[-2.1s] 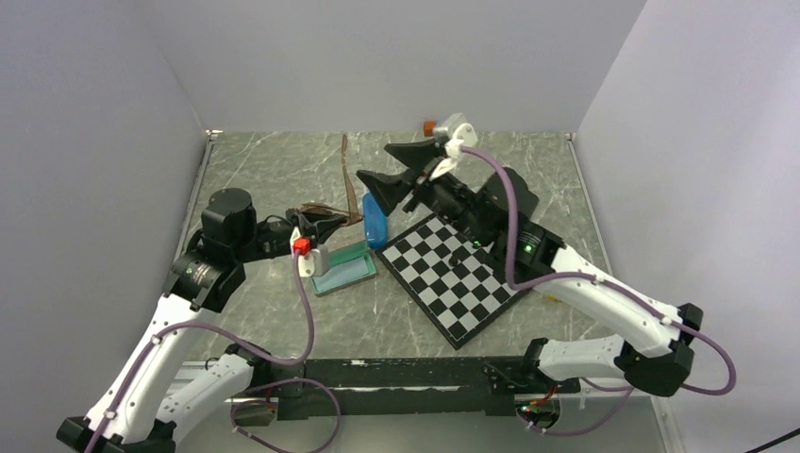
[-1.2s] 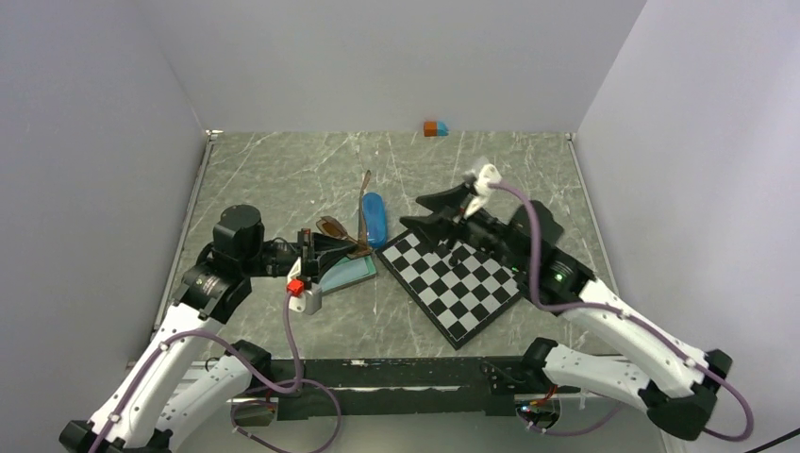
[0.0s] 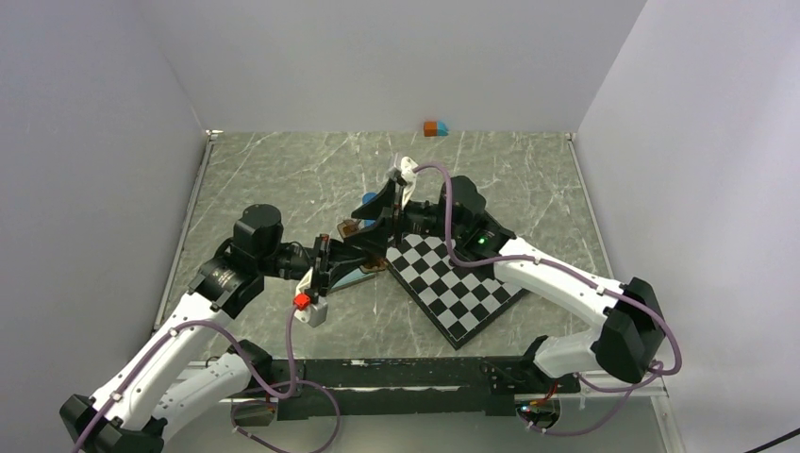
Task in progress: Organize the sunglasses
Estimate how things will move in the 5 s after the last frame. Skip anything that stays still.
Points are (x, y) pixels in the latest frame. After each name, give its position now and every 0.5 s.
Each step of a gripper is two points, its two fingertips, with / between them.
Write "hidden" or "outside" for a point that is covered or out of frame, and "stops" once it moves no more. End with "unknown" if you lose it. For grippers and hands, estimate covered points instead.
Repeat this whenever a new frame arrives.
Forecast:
brown sunglasses: (362, 243) (365, 258) (364, 276) (361, 284) (362, 283) (362, 235) (378, 180) (385, 170) (392, 173) stops
robot's left gripper: (371, 258)/(371, 258) (373, 274)/(373, 274) (366, 300)/(366, 300) (366, 299)/(366, 299) (366, 300)/(366, 300) (374, 247)/(374, 247) (395, 164)/(396, 164) (393, 163)/(393, 163) (411, 172)/(411, 172) stops
robot's right gripper: (344, 239)/(351, 215) (390, 246)/(404, 203) (392, 269)/(378, 226) (383, 304)/(366, 265) (366, 290)/(363, 246) (393, 266)/(410, 221) (414, 194)/(444, 194) (414, 172)/(435, 173) (410, 169)/(428, 167) (404, 174)/(414, 173) (406, 170)/(409, 171)

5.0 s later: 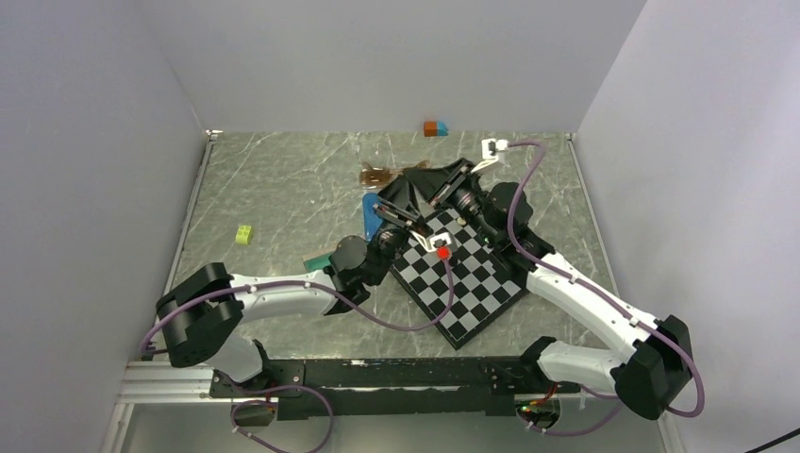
brown sunglasses: (394, 173) (410, 174) (411, 208) (401, 259) (395, 280) (393, 271) (382, 252) (373, 239) (364, 237) (357, 235) (354, 233)
robot's left gripper: (408, 170)/(415, 180) (418, 197)/(430, 239) (371, 156)/(397, 206) (379, 265)/(388, 302) (391, 278)/(393, 313) (395, 297)/(395, 303) (389, 275)/(390, 281) (386, 262)/(387, 267) (381, 262)/(382, 268) (379, 261)/(380, 266) (375, 259)/(376, 264)
robot's right gripper: (408, 169)/(411, 170) (428, 169)/(431, 169) (422, 211)/(425, 207) (416, 267)/(415, 261) (408, 276)/(406, 271) (406, 274)/(404, 268) (402, 247)/(413, 220) (381, 244)/(385, 224) (375, 254)/(373, 233) (362, 255)/(360, 235) (357, 253)/(355, 239)

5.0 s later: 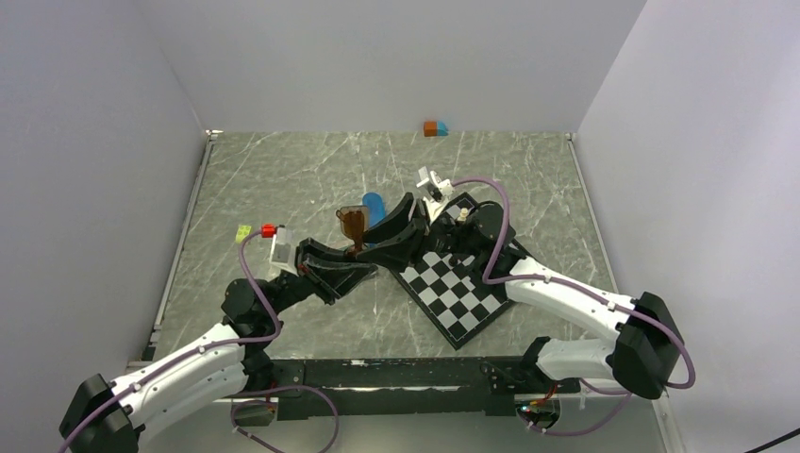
brown sunglasses: (354, 233) (364, 230) (387, 249) (392, 263) (395, 266) (390, 245) (385, 223) hidden hidden hidden (340, 271)
robot's left gripper: (375, 258)/(376, 264) (360, 227)/(364, 234) (369, 222)/(370, 228) (374, 228)/(374, 232) (376, 229)/(376, 233) (358, 231)/(375, 261) (286, 245)/(318, 246) (270, 263)/(305, 249) (263, 249)/(289, 229) (278, 259)/(302, 242) (281, 257)/(306, 244)
robot's right gripper: (357, 254)/(356, 238) (384, 226)/(396, 209) (387, 206)/(400, 198) (377, 248)/(383, 240) (377, 254)/(378, 252) (381, 243)/(382, 240) (384, 223)/(385, 218) (355, 262)/(353, 258) (344, 271)/(342, 266) (337, 274)/(335, 270) (336, 276)/(333, 272)

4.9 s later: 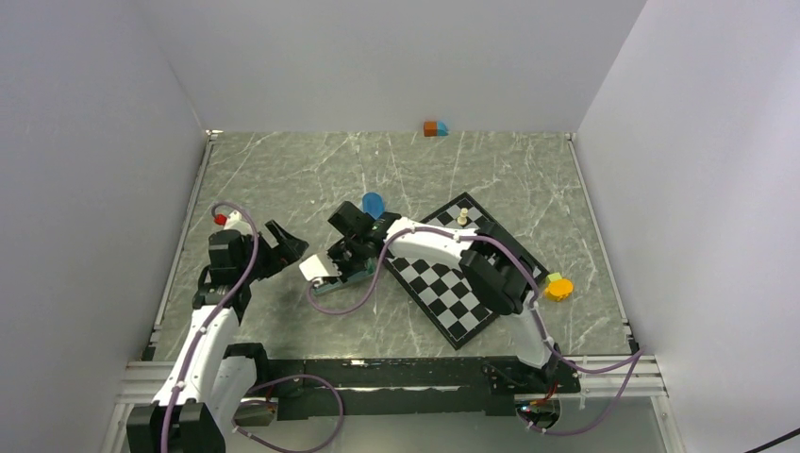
robot's left gripper: (281, 257)/(305, 243) (283, 256)/(307, 243) (287, 257)/(311, 246) (287, 257)/(310, 247) (285, 257)/(306, 247) (286, 280)/(299, 270) (315, 297)/(321, 292) stops
robot's right gripper: (336, 277)/(333, 273) (340, 280)/(338, 276) (338, 284)/(330, 273) (338, 286)/(329, 272) (337, 282)/(328, 266) (328, 250)/(325, 236) (322, 252)/(322, 247) (323, 254)/(323, 252) (337, 275)/(337, 275) (330, 258)/(329, 257) (320, 247)/(320, 247)

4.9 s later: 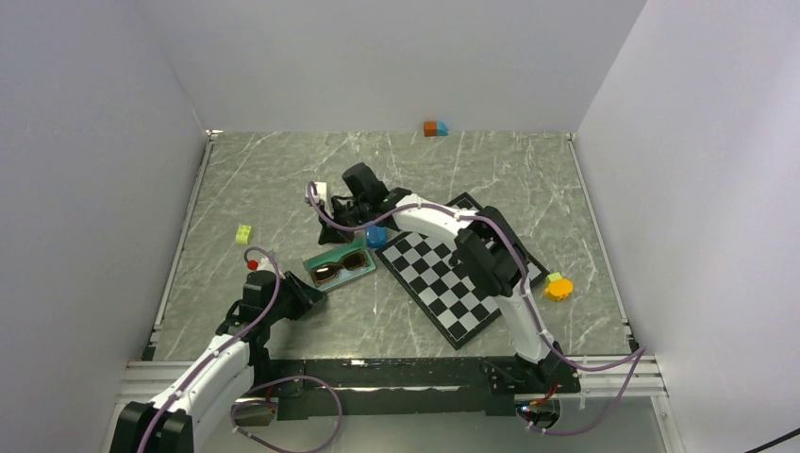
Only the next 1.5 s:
robot's left gripper: (320, 297)/(324, 294) (320, 297)/(324, 294) (315, 299)/(322, 293) (262, 244)/(292, 227)
robot's right gripper: (318, 244)/(318, 243) (325, 258)/(325, 257) (329, 270)/(330, 270) (399, 159)/(428, 147)

